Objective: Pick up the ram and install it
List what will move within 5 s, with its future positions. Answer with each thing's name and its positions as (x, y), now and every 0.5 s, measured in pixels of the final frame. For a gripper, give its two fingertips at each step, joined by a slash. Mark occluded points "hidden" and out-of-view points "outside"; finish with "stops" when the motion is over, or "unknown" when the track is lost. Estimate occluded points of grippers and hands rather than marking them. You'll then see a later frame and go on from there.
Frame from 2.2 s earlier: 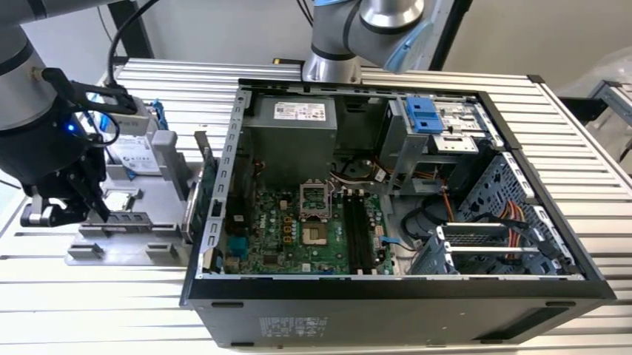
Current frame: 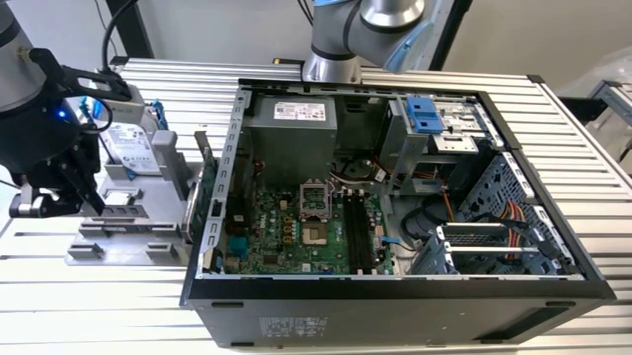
RAM stick: (96, 211) (92, 208) (89, 205) (86, 203) (85, 201) (83, 198) (81, 196) (79, 194) (77, 191) (75, 189) (72, 187)
gripper: (94, 210)/(94, 210) (93, 208)/(93, 208) (91, 206)/(91, 206) (89, 204)/(89, 204) (88, 201)/(88, 201) (86, 199)/(86, 199) (84, 197)/(84, 197) (82, 194)/(82, 194) (79, 191)/(79, 191) (77, 188)/(77, 188) (76, 186)/(76, 186)

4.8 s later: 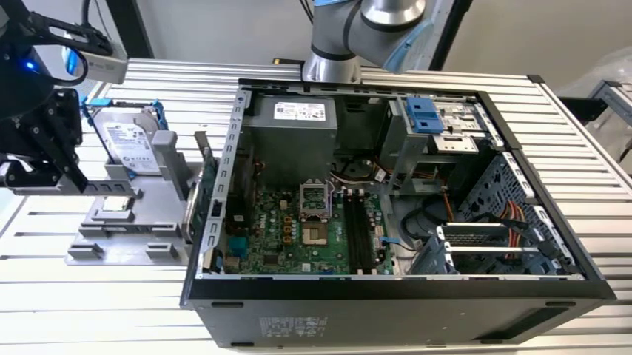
RAM stick: (73, 187) (71, 186) (68, 184) (66, 182) (65, 180) (63, 178) (60, 175) (58, 173) (56, 171) stops
gripper: (76, 187)/(76, 187) (75, 185)/(75, 185) (74, 183)/(74, 183) (72, 181)/(72, 181) (71, 179)/(71, 179) (69, 177)/(69, 177) (66, 174)/(66, 174) (64, 172)/(64, 172) (62, 169)/(62, 169) stops

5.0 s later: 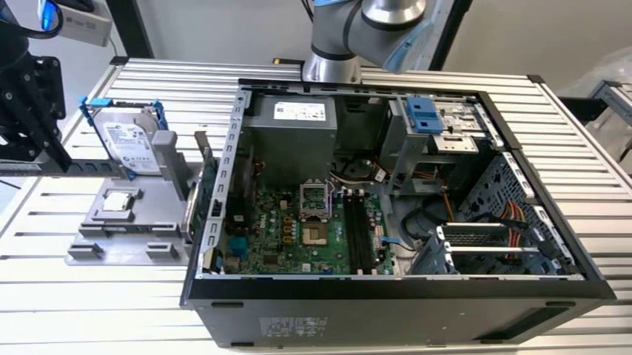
RAM stick: (53, 168) (54, 168) (57, 168) (65, 168) (73, 168) (81, 168) (88, 168) (96, 168) (105, 168) (113, 168) (121, 168)
gripper: (60, 166)/(60, 166) (59, 166)/(59, 166) (63, 166)/(63, 166) (72, 166)/(72, 166) (80, 166)/(80, 166) (87, 166)/(87, 166) (96, 166)/(96, 166) (104, 166)/(104, 166) (112, 166)/(112, 166) (121, 167)/(121, 167) (129, 167)/(129, 167)

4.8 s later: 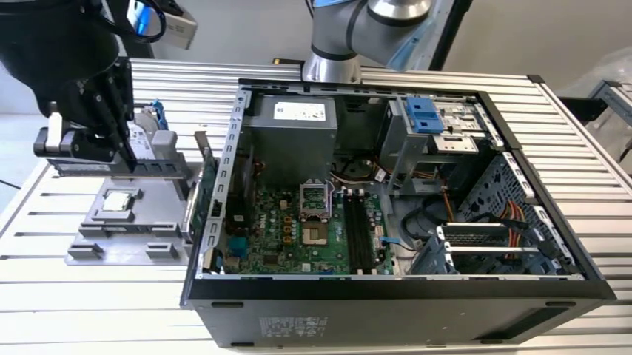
RAM stick: (119, 168) (126, 168) (133, 168) (140, 168) (147, 168) (153, 168) (159, 168) (165, 169) (171, 169) (176, 169) (182, 169)
gripper: (126, 167)/(126, 167) (134, 167)/(134, 167) (141, 167)/(141, 167) (148, 167)/(148, 167) (156, 167)/(156, 167) (162, 167)/(162, 167) (168, 167)/(168, 167) (174, 167)/(174, 167) (180, 167)/(180, 167) (185, 167)/(185, 167) (191, 167)/(191, 167)

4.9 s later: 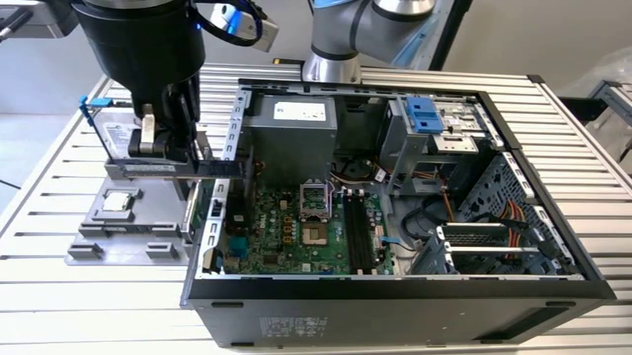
RAM stick: (181, 169) (186, 169) (191, 169) (196, 169) (200, 169) (205, 169) (211, 169) (216, 169) (222, 169) (227, 169) (233, 169)
gripper: (190, 167)/(190, 167) (195, 167)/(195, 167) (200, 167)/(200, 167) (205, 168)/(205, 168) (210, 168)/(210, 168) (215, 168)/(215, 168) (220, 168)/(220, 168) (225, 168)/(225, 168) (230, 168)/(230, 168) (236, 168)/(236, 168) (242, 168)/(242, 168)

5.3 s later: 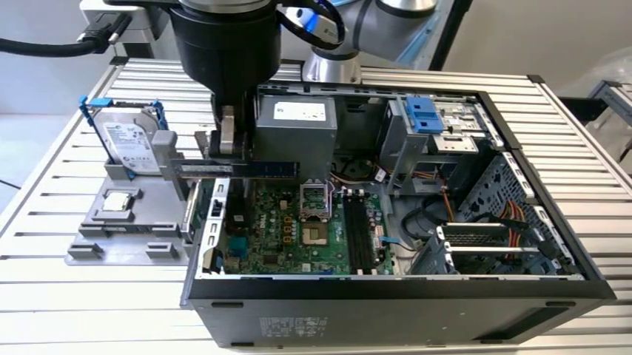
RAM stick: (237, 169) (245, 169) (253, 169) (260, 169) (267, 169) (275, 169) (282, 169) (287, 169) (294, 169) (300, 169) (306, 169)
gripper: (246, 168)/(246, 168) (254, 168)/(254, 168) (261, 168)/(261, 168) (268, 168)/(268, 168) (276, 168)/(276, 168) (283, 168)/(283, 168) (290, 168)/(290, 168) (295, 169)/(295, 169) (301, 169)/(301, 169) (308, 169)/(308, 169) (314, 169)/(314, 169)

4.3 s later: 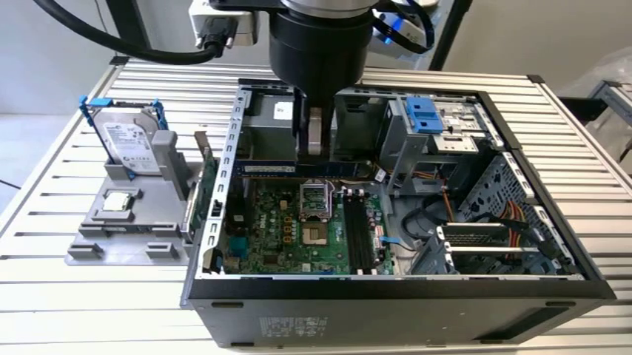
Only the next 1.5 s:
RAM stick: (297, 169) (303, 169) (309, 169) (316, 170)
gripper: (305, 169)/(305, 169) (311, 169)/(311, 169) (317, 169)/(317, 169) (323, 169)/(323, 169)

